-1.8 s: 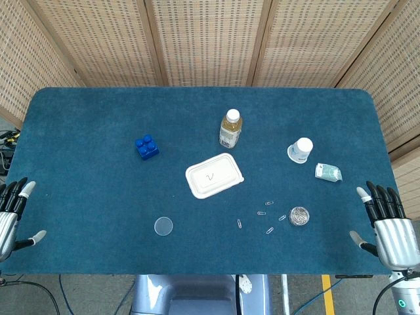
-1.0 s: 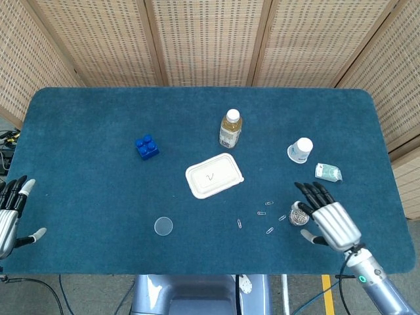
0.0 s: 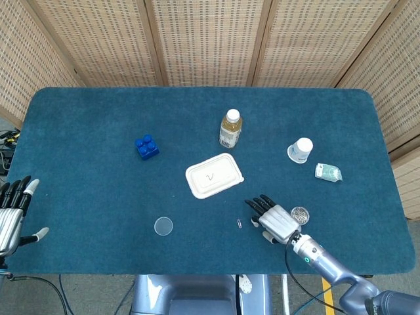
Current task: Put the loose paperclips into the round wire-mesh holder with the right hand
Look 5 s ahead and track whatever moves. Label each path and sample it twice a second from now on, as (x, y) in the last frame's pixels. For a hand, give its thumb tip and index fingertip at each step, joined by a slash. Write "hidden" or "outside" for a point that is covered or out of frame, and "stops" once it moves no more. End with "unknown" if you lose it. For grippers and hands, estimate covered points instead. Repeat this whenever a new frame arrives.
right robot hand: (264, 233)/(257, 226) (269, 234)/(262, 228) (271, 233)/(265, 228) (272, 232)/(266, 228) (271, 232)/(266, 228) (269, 230)/(266, 227) (270, 223)/(268, 220) (291, 219)/(289, 216) (297, 220)/(294, 217) (297, 219)/(294, 215) (300, 217)/(291, 209)

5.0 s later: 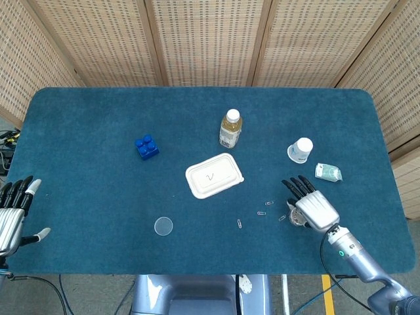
right robot hand: (300, 217)/(291, 209) (274, 222)/(268, 215) (251, 227)/(247, 220) (242, 227)/(238, 222) (241, 225)/(237, 221) (241, 225)/(238, 222) (241, 226)/(238, 223) (240, 226)/(238, 224) stops

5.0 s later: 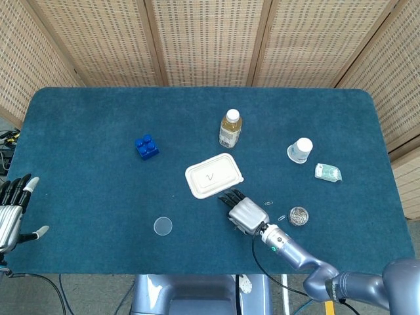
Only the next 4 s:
silver paperclip: (236, 227) (240, 222) (277, 208) (287, 213) (295, 217) (297, 218) (299, 217) hidden hidden
right robot hand: (238, 226)/(235, 223) (242, 221)/(240, 219) (280, 208)/(276, 205) (289, 213)/(286, 210) (298, 217)/(295, 214) (300, 218)/(297, 214) (303, 217)/(300, 212) (307, 216)/(300, 207) (307, 217)/(298, 203)

